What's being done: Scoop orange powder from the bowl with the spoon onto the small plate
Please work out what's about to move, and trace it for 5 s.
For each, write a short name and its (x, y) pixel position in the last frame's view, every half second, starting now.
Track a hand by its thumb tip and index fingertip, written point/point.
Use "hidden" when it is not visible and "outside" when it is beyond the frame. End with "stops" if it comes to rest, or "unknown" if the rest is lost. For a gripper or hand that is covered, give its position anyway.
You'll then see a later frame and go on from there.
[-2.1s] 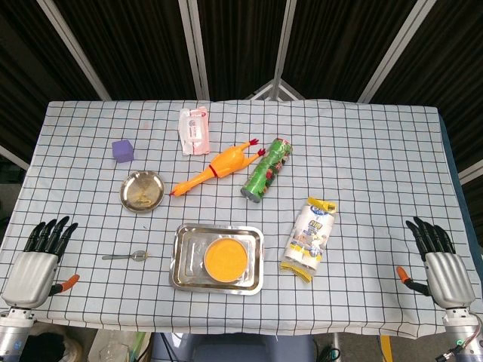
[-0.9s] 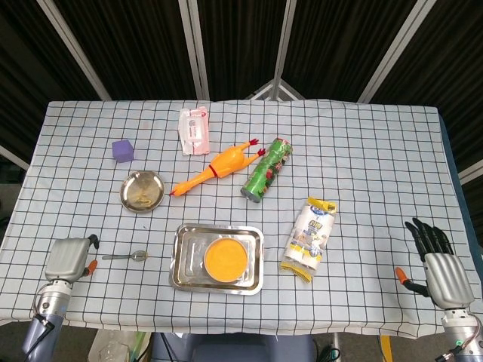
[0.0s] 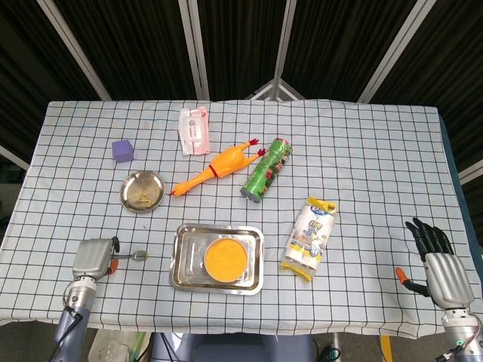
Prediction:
metal spoon: (126, 256) (126, 256) (128, 254) (137, 246) (168, 234) (212, 245) (219, 251) stops
left robot hand: (116, 260)/(118, 251) (116, 261)/(117, 253) (118, 257)/(119, 251) (126, 248)/(127, 243) (159, 234)/(161, 229) (201, 243)/(204, 238) (208, 248)/(211, 242) (207, 248)/(210, 242) (207, 248)/(210, 242) (209, 249)/(212, 243) (211, 250)/(214, 244)

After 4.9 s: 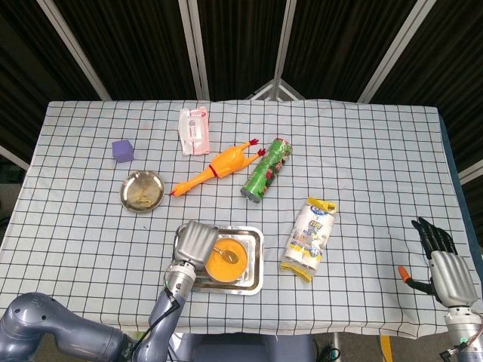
metal spoon: (220, 252) (223, 253) (225, 247) (228, 241) (227, 235) (225, 234) (229, 242) (226, 244) (228, 237) (231, 243) (225, 245)
left robot hand: (211, 250)/(214, 244) (212, 250)/(215, 244) (216, 243)/(222, 238) (217, 237)/(226, 233) (214, 231)/(225, 228) (211, 230)/(222, 227) (216, 238)/(227, 235) (215, 241)/(225, 237) (215, 232)/(226, 230) (219, 237)/(229, 236) (213, 242)/(223, 239)

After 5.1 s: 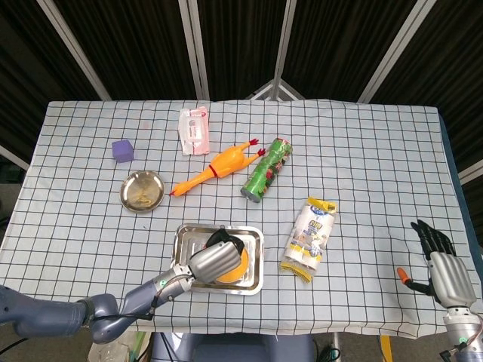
metal spoon: (223, 245) (224, 247) (223, 244) (219, 235) (227, 244) (228, 244) (221, 237) (219, 234) (221, 237) (224, 234) (231, 245)
left robot hand: (211, 242)/(222, 239) (212, 244)/(223, 240) (211, 242)/(221, 238) (208, 235)/(217, 230) (216, 243)/(226, 238) (216, 243)/(226, 238) (209, 236)/(219, 231) (207, 234)/(216, 228) (208, 234)/(219, 230) (212, 227)/(222, 227) (221, 236)/(230, 237)

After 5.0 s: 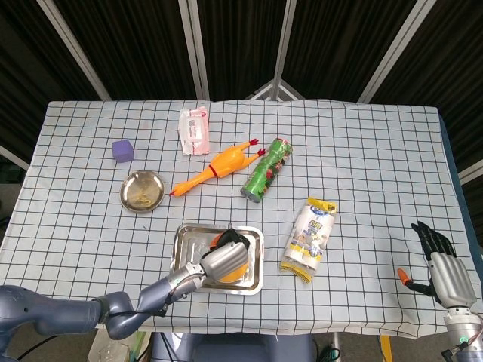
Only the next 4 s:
metal spoon: (230, 244) (232, 247) (228, 244) (228, 246) (220, 240) (186, 211) (133, 198) (118, 194) (122, 199)
left robot hand: (220, 235)/(229, 236) (222, 239)/(232, 240) (220, 235)/(229, 237) (225, 235)/(230, 239) (216, 229)/(222, 233) (175, 208)/(182, 204) (119, 200)/(122, 194) (100, 197)/(102, 191) (107, 201)/(109, 195)

